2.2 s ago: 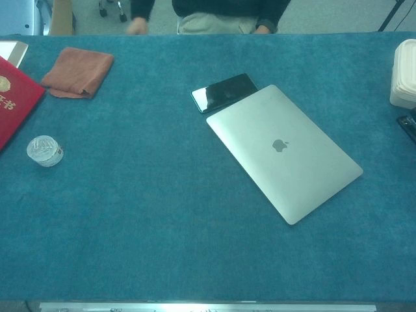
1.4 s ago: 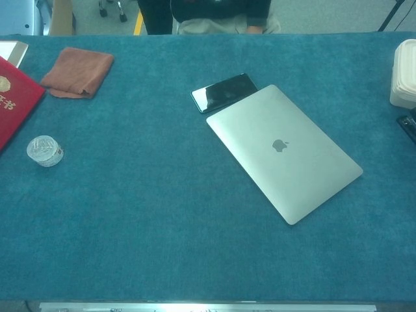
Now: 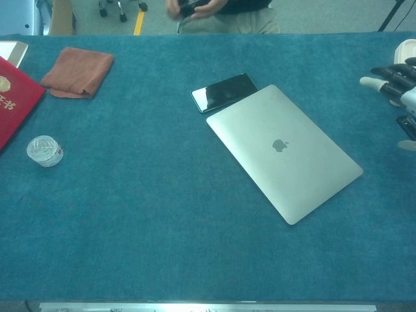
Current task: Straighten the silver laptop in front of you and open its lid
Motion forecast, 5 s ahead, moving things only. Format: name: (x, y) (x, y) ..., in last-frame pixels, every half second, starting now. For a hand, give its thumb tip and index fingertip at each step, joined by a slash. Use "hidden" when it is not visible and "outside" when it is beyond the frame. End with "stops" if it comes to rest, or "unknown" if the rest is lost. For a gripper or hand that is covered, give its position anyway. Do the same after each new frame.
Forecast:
silver laptop: (282, 150) (282, 150) (282, 150) (282, 150) (279, 149) (261, 143) (238, 136) (218, 131) (212, 130) stops
black smartphone with teal edge: (224, 93) (224, 93) (224, 93) (224, 93) (224, 92) (217, 86) (209, 77) (203, 70) stops
dark smartphone: (192, 6) (209, 6) (213, 8) (211, 7) (207, 6) (207, 8) (206, 10) (202, 10) (203, 9) (204, 11) (205, 12)
right robot hand: (399, 144)/(361, 81) (384, 155)/(345, 98) (370, 162)/(329, 112) (365, 167)/(322, 119) (360, 168)/(314, 121) (339, 166)/(294, 119) (313, 162)/(269, 115) (293, 158)/(250, 109) (296, 152)/(256, 101) (292, 149)/(253, 102) (283, 153)/(243, 110)
human hand on the left: (179, 10)/(180, 18) (196, 9)/(193, 13) (203, 7)/(204, 14) (199, 4)/(204, 10) (201, 2)/(199, 9) (201, 2)/(198, 9) (202, 4)/(198, 11) (206, 7)/(198, 13) (211, 4)/(198, 12) (202, 7)/(197, 14) (207, 6)/(197, 14)
human hand on the right: (196, 9)/(192, 17) (215, 5)/(208, 11) (223, 4)/(210, 19) (223, 8)/(210, 17) (217, 6)/(207, 14) (214, 3)/(212, 15) (214, 6)/(212, 17) (214, 11)/(201, 17) (214, 11)/(201, 16) (214, 5)/(211, 17) (213, 5)/(215, 18)

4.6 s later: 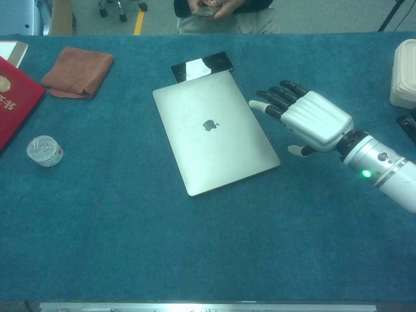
silver laptop: (212, 130) (212, 130) (204, 129) (193, 127) stops
dark smartphone: (204, 12) (205, 12) (205, 12) (206, 12) (205, 12) (212, 20) (215, 23) stops
left robot hand: outside outside outside outside outside outside outside (0, 138)/(8, 69) (1, 139)/(28, 73) (33, 135)/(67, 80) (59, 130)/(92, 82)
right robot hand: (289, 149)/(250, 103) (280, 154)/(240, 112) (267, 159)/(224, 120) (240, 160)/(197, 120) (229, 151)/(186, 103) (263, 120)/(233, 58) (293, 106)/(270, 37) (308, 109)/(287, 40) (317, 110)/(297, 40) (340, 96)/(328, 18) (358, 90)/(352, 6)
human hand on the left: (200, 8)/(197, 14) (209, 5)/(198, 14) (211, 3)/(198, 12) (213, 4)/(198, 12) (210, 8)/(198, 13) (215, 12)/(203, 20) (216, 17)/(205, 24) stops
human hand on the right: (213, 3)/(214, 18) (213, 5)/(216, 18) (213, 8)/(216, 18) (214, 10)/(218, 18) (216, 8)/(216, 18) (224, 18)/(224, 27) (227, 21)/(226, 30) (226, 22)/(226, 30) (225, 21)/(224, 30) (225, 22)/(225, 30) (222, 22)/(226, 31)

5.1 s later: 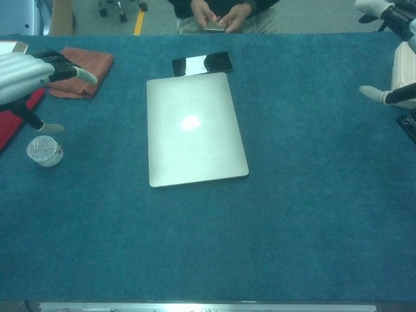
silver laptop: (193, 127) (193, 127) (193, 127) (193, 127) (193, 127) (193, 127) (193, 127) (193, 127) (196, 129) (201, 131) (207, 135)
left robot hand: (63, 129)/(96, 82) (101, 112)/(109, 80) (119, 87)/(118, 70) (130, 81)/(125, 66) (139, 91)/(132, 79) (149, 95)/(140, 83) (147, 95)/(138, 84) (151, 96)/(141, 85) (160, 99)/(149, 90) (170, 105)/(159, 95) (184, 115)/(173, 103)
right robot hand: (361, 89)/(356, 4) (364, 85)/(366, 0) (364, 83)/(372, 0) (370, 84)/(380, 0) (372, 80)/(385, 0) (376, 78)/(391, 0) (379, 76)/(395, 0) (384, 73)/(399, 0) (389, 69)/(405, 0) (397, 64)/(411, 0) (407, 58)/(415, 0)

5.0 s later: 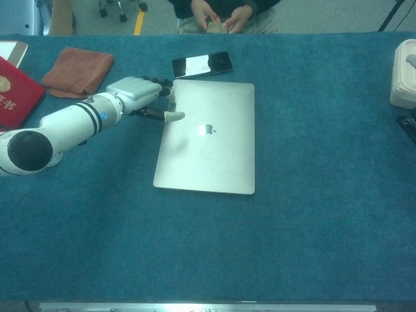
silver laptop: (207, 135) (207, 135) (207, 135) (208, 135) (214, 139) (222, 144) stops
left robot hand: (184, 115)/(173, 103) (182, 107)/(172, 92) (168, 98)/(157, 85) (177, 106)/(165, 94) (187, 115)/(175, 103) (190, 114)/(181, 100) (149, 100)/(152, 65) (61, 92)/(71, 26) outside outside outside
right robot hand: (407, 58)/(415, 0) (411, 57)/(415, 0) (404, 59)/(415, 0) outside outside outside (390, 64)/(398, 0) (357, 91)/(352, 5) (310, 125)/(282, 34) (289, 162)/(242, 95) (288, 188)/(237, 133)
human hand on the left: (218, 21)/(207, 29) (219, 20)/(207, 29) (214, 20)/(207, 29) (211, 22)/(212, 30) (210, 23)/(214, 30) (209, 25)/(211, 30) (208, 25)/(208, 31) (211, 25)/(207, 31) (214, 23)/(206, 31) (213, 24)/(206, 31) (222, 24)/(207, 32)
human hand on the right: (224, 26)/(229, 33) (222, 25)/(229, 33) (222, 24)/(229, 33) (229, 23)/(230, 31) (234, 23)/(232, 30) (232, 25)/(233, 31) (224, 27)/(231, 32) (220, 26)/(230, 33) (222, 25)/(229, 33) (224, 27)/(230, 33) (229, 28)/(232, 33)

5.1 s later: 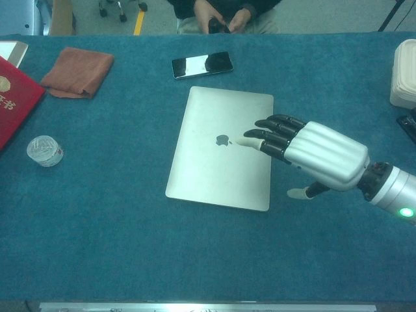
silver laptop: (224, 146) (224, 146) (224, 146) (222, 145) (214, 142) (204, 137) (196, 133) (192, 131) stops
dark smartphone: (217, 27) (218, 27) (216, 26) (194, 22) hidden hidden hidden hidden hidden hidden hidden
left robot hand: outside outside outside outside outside outside outside outside outside (40, 119)/(56, 57) (103, 116)/(111, 83)
right robot hand: (288, 193)/(236, 140) (280, 203)/(228, 156) (274, 204)/(223, 159) (266, 206)/(213, 161) (248, 205)/(195, 158) (225, 202)/(172, 154) (206, 196)/(155, 147) (205, 187)/(157, 132) (241, 163)/(202, 95) (292, 132)/(267, 52) (324, 115)/(312, 25)
human hand on the left: (224, 23)/(207, 33) (222, 25)/(207, 33) (224, 23)/(207, 33) (199, 17)/(186, 31) (163, 36)/(155, 39) outside outside outside outside outside outside
human hand on the right: (230, 28)/(233, 33) (229, 28)/(233, 33) (223, 31)/(229, 33) (204, 20)/(199, 27) (249, 32)/(255, 34) (249, 34)/(255, 38) (244, 36)/(250, 40) (242, 36)/(248, 41) outside outside outside

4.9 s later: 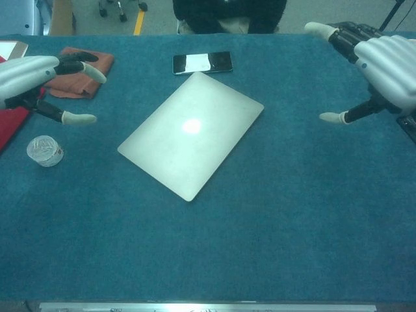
silver laptop: (192, 131) (192, 131) (192, 131) (192, 131) (192, 131) (195, 134) (205, 143) (211, 148) stops
left robot hand: (96, 119)/(105, 81) (134, 102)/(138, 92) (153, 103)/(150, 97) (162, 103)/(156, 100) (166, 104)/(158, 101) (172, 109)/(163, 106) (180, 120)/(172, 115) (162, 130)/(163, 102) (110, 121)/(121, 67) (61, 105)/(74, 37) (44, 100)/(52, 27)
right robot hand: (320, 116)/(306, 27) (340, 109)/(335, 14) (347, 107)/(346, 12) (354, 104)/(356, 9) (358, 103)/(362, 6) (360, 100)/(365, 3) (360, 100)/(365, 2) (347, 111)/(343, 16) (308, 145)/(282, 64) (270, 184)/(223, 122) (262, 203)/(210, 150)

